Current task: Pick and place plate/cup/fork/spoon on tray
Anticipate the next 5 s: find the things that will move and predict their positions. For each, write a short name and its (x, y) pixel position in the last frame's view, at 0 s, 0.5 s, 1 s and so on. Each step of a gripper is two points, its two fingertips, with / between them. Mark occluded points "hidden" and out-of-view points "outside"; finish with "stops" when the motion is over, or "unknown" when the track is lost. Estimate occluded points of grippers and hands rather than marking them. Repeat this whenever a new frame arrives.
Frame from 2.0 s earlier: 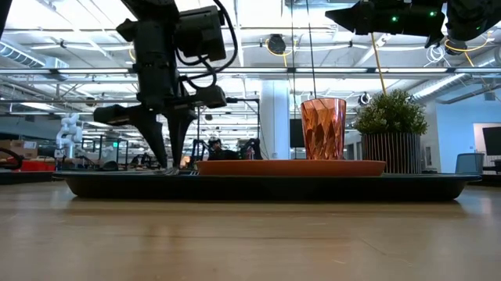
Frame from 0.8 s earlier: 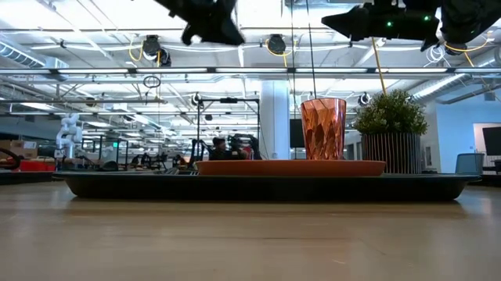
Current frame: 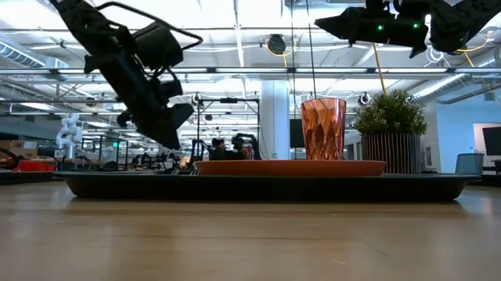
blue-handled spoon: (164, 172) (164, 172) (164, 172) (164, 172) (164, 172) (149, 152) stops
robot's left gripper: (176, 146)/(180, 147) (176, 158)/(182, 157) (173, 164)/(178, 162) (163, 168)/(169, 166) (168, 165)/(173, 163) (169, 175)/(174, 174) (174, 180)/(179, 179) (167, 183)/(173, 182) stops

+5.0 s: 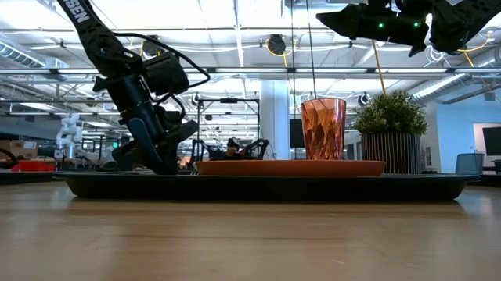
blue-handled spoon: (148, 150) (146, 150) (149, 173) stops
robot's left gripper: (169, 182)/(175, 181) (173, 181)/(175, 180) (178, 152)/(178, 152) (190, 145)/(191, 145) (176, 177)/(176, 177) (169, 179)/(170, 179) (172, 178)/(173, 178) (168, 179)/(169, 179) (170, 179)/(171, 179) (172, 177)/(174, 177) (173, 177)/(174, 177)

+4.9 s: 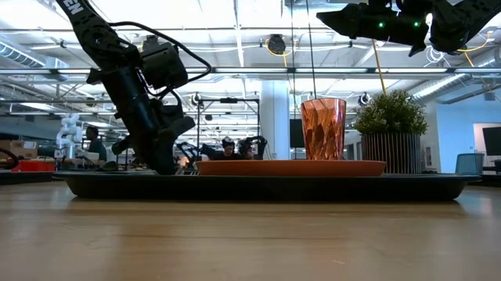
robot's left gripper: (173, 177)/(174, 177) (172, 177)/(174, 176) (179, 148)/(181, 148) (216, 59)/(217, 58) (222, 13)/(223, 11) (196, 65)/(196, 64) (194, 91)/(195, 90) (196, 103)/(196, 103) (189, 121)/(190, 120) (193, 152)/(194, 152) (184, 161)/(185, 161)
robot's right gripper: (319, 14)/(321, 15) (319, 14)/(321, 15) (319, 14)/(321, 15) (319, 15)/(321, 15) (314, 23)/(316, 25) (309, 50)/(311, 51) (342, 63)/(342, 68) (382, 81)/(382, 88) (390, 101)/(387, 107) (381, 95)/(379, 102) (381, 95)/(379, 102)

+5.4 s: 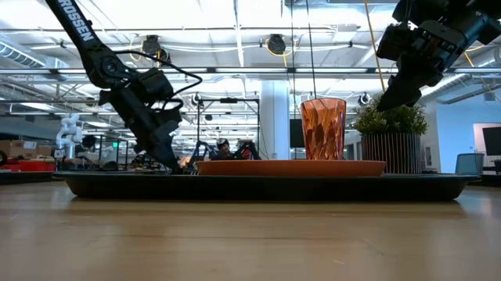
black tray: (267, 187) (279, 188) (285, 188) (286, 188) (286, 188) (286, 188) (284, 188) (272, 188) (251, 188) stops
orange plate: (290, 168) (304, 168) (311, 168) (312, 168) (312, 168) (312, 168) (311, 168) (303, 168) (284, 168) stops
blue-handled spoon: (145, 174) (150, 174) (152, 174) (152, 174) (152, 174) (152, 174) (151, 174) (143, 174) (128, 174) stops
metal fork: (189, 173) (196, 174) (198, 174) (198, 174) (198, 174) (198, 174) (197, 174) (191, 174) (179, 174) stops
robot's left gripper: (178, 168)/(178, 168) (175, 170)/(176, 170) (170, 174)/(171, 173) (170, 173)/(171, 173) (187, 115)/(188, 115) (180, 83)/(180, 82) (182, 69)/(182, 67) (181, 67)/(182, 66) (181, 67)/(182, 66) (180, 49)/(180, 47) (161, 47)/(160, 45)
robot's right gripper: (381, 95)/(379, 102) (381, 95)/(379, 102) (381, 95)/(379, 102) (392, 103)/(389, 109) (389, 101)/(385, 107) (405, 119)/(405, 126) (444, 160)/(446, 163) (434, 172)/(435, 175) (414, 170)/(416, 174) (455, 168)/(455, 171) (408, 118)/(408, 125)

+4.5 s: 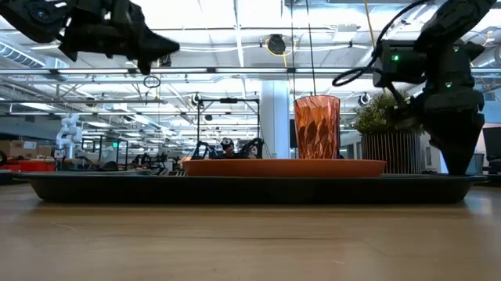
robot's left gripper: (180, 49)/(180, 47) (161, 47)/(160, 45) (155, 28)/(153, 25) (154, 35)/(153, 32) (133, 35)/(132, 35) (112, 28)/(112, 28) (103, 18)/(103, 18) (99, 15)/(98, 14) (101, 37)/(100, 35) (101, 55)/(98, 53) (101, 58)/(98, 56)
robot's right gripper: (455, 168)/(455, 171) (408, 118)/(408, 125) (378, 89)/(376, 94) (368, 80)/(364, 86) (388, 56)/(388, 56) (396, 46)/(396, 46) (405, 8)/(405, 8) (397, 35)/(397, 35) (398, 46)/(398, 46) (397, 70)/(397, 70) (396, 79)/(396, 79)

